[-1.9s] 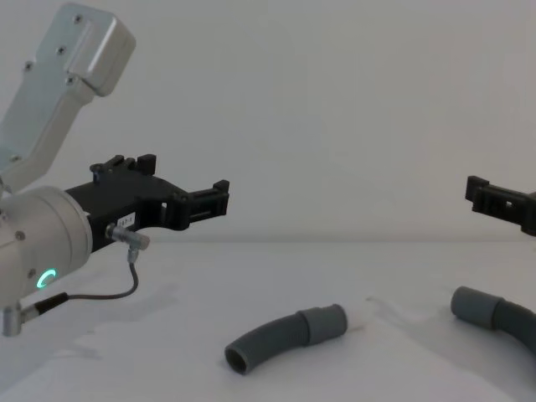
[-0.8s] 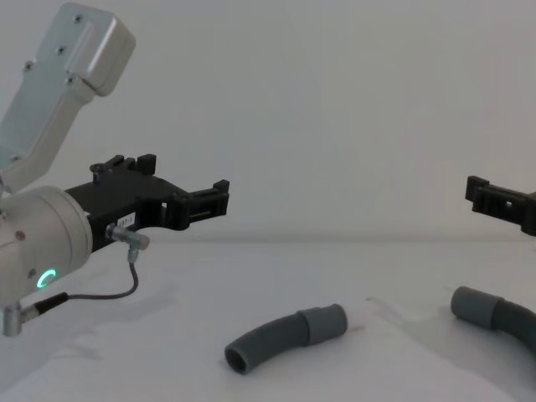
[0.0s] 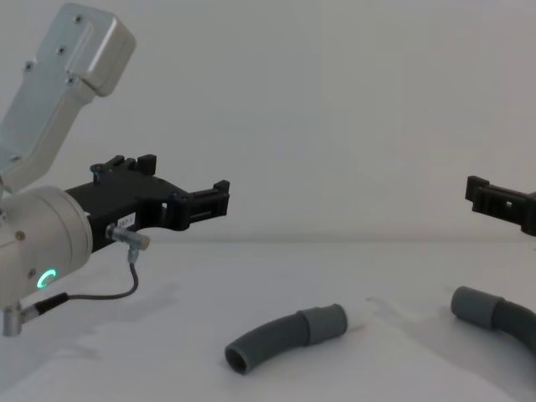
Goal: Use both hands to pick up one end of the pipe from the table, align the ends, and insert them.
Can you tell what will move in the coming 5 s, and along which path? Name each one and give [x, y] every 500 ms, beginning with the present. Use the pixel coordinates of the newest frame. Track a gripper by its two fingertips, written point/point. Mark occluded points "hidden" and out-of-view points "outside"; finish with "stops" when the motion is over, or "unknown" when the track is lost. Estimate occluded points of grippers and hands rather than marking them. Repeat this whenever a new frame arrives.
left gripper: [149, 162]/[224, 193] [177, 173]/[246, 208] [212, 201]/[276, 241] [247, 229]/[305, 274] [261, 252]/[317, 300] [275, 276]/[329, 326] [281, 287]/[336, 335] [287, 296]/[343, 343] [294, 304]/[345, 346] [305, 313]/[335, 337] [307, 315]/[332, 336]

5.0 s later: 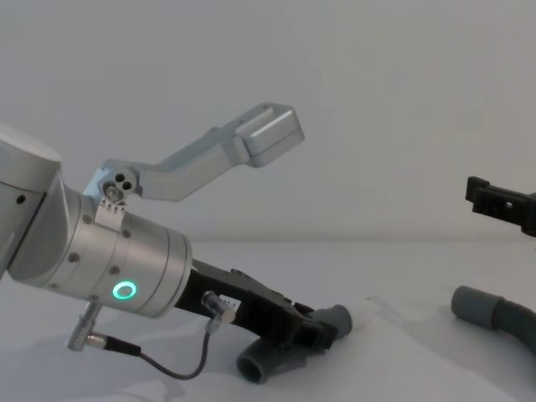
grey hose with white connector: [298, 338] [298, 338] [298, 338] [298, 338] [298, 338] [298, 338] [298, 338] [298, 338] [298, 338] [298, 335] [301, 315]
grey hose with socket cuff: [504, 318] [504, 318] [504, 318] [504, 318] [504, 318] [504, 318] [504, 318] [504, 318] [502, 320] [500, 317] [498, 298]
left gripper: [307, 315]/[332, 336] [307, 315]/[332, 336] [307, 315]/[332, 336] [307, 315]/[332, 336] [307, 315]/[332, 336] [307, 315]/[332, 336] [307, 315]/[332, 336] [307, 315]/[332, 336] [307, 315]/[332, 336] [307, 313]/[332, 333] [310, 294]/[333, 314]
right gripper: [473, 189]/[534, 171] [497, 212]/[534, 188] [502, 237]/[534, 209] [505, 266]/[534, 233] [502, 303]/[534, 265] [497, 322]/[534, 281] [491, 330]/[534, 289] [490, 333]/[534, 293] [503, 333]/[533, 316] [505, 330]/[531, 314] [508, 312]/[531, 298]

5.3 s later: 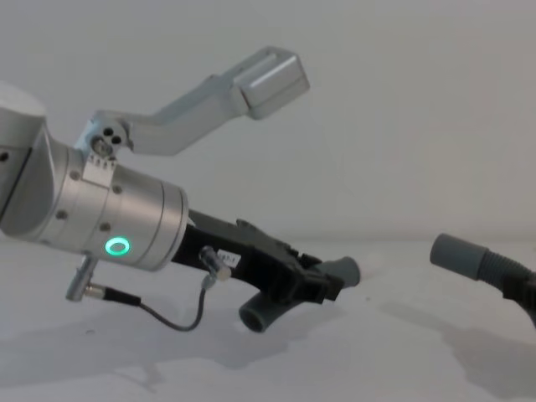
grey hose with white connector: [304, 287] [302, 284] [301, 281] [300, 282] [311, 282] [323, 281] [333, 281] [338, 283] [341, 284] [340, 279] [334, 280]
grey hose with socket cuff: [497, 271] [505, 284] [513, 296] [519, 306] [520, 309] [519, 309] [516, 308] [514, 300] [514, 289] [514, 287] [513, 294]
left gripper: [314, 267]/[336, 288] [314, 263]/[331, 288] [315, 259]/[327, 287] [316, 260]/[324, 291] [327, 259]/[334, 291] [338, 258]/[344, 290] [347, 258]/[353, 290] [351, 259]/[356, 291] [352, 260]/[357, 291] [351, 257]/[356, 287] [346, 257]/[351, 288]

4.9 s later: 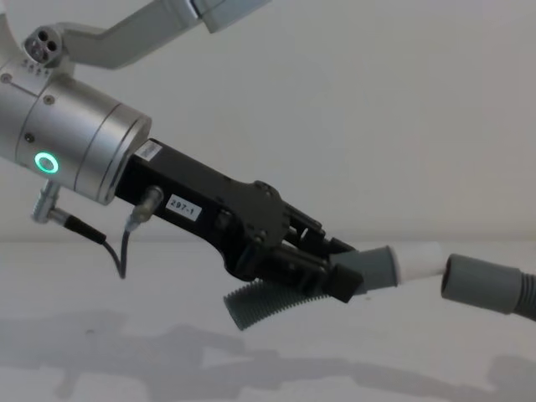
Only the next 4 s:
grey hose with white connector: [335, 278] [330, 287] [327, 295] [324, 297] [328, 302] [325, 307] [323, 308] [325, 304] [329, 301]
grey hose with socket cuff: [513, 293] [513, 297] [513, 301] [510, 311] [508, 312] [505, 309] [501, 306] stops
left gripper: [346, 255]/[352, 286] [344, 263]/[348, 296] [341, 271]/[343, 304] [338, 272]/[340, 305] [343, 278]/[344, 311] [341, 283]/[342, 317] [338, 285]/[338, 318] [339, 283]/[339, 315] [340, 279]/[341, 311]

